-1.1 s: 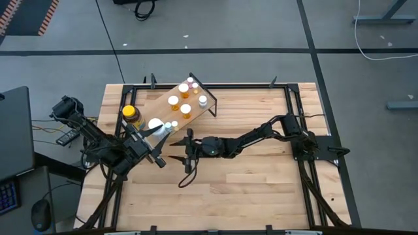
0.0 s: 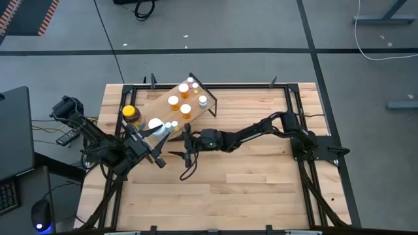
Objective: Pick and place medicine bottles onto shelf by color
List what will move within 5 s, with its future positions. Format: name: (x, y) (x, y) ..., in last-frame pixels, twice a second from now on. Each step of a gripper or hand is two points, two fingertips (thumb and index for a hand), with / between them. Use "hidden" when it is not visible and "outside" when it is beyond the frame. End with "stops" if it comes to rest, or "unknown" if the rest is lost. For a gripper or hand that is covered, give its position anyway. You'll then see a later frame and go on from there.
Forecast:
human hand: outside outside outside outside outside outside outside outside outside (24, 225)/(38, 219) (28, 215)/(42, 211)
robot's left gripper: (163, 125)/(170, 133) (157, 148)/(161, 157) (151, 165)/(151, 167) (147, 169)/(147, 169) (144, 175)/(144, 175) stops
robot's right gripper: (168, 152)/(168, 141) (183, 159)/(182, 150) (218, 137)/(219, 130) (242, 127)/(243, 124) (246, 126)/(246, 126) stops

